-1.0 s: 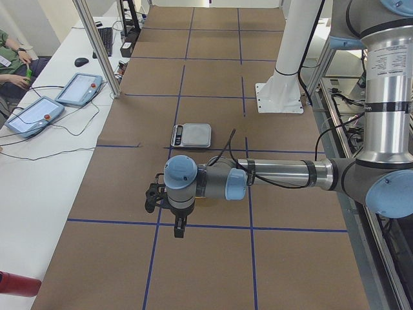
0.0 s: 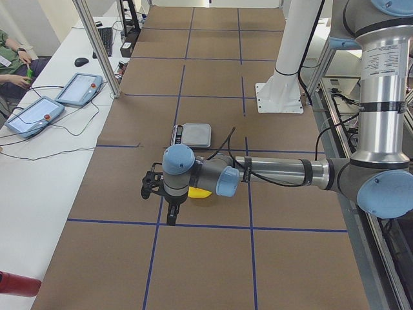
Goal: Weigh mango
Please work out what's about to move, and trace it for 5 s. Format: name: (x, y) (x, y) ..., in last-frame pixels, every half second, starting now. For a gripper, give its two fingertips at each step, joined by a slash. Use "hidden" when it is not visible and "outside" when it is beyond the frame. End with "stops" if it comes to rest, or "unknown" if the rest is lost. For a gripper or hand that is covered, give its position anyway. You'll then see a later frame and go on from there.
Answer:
yellow mango: (199, 191) (199, 191) (199, 191) (199, 191) (199, 188) (199, 181) (196, 162) (192, 144) (186, 125) (192, 127) (193, 128)
robot's left gripper: (173, 221)/(178, 199) (184, 208)/(186, 188) (192, 199)/(193, 181) (196, 202)/(197, 185) (198, 201)/(199, 184) (199, 189)/(200, 178) (201, 173)/(202, 162) (190, 149)/(191, 139) (187, 133)/(187, 124) (193, 135)/(193, 126) (193, 137)/(193, 128)

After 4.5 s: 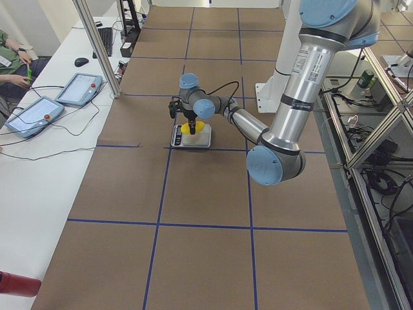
robot's left gripper: (193, 135)/(193, 126) (193, 137)/(193, 128) (190, 135)/(190, 122) (185, 134)/(186, 120) (173, 164)/(178, 148) (167, 207)/(175, 187) (178, 219)/(184, 197) (181, 221)/(186, 199) stops

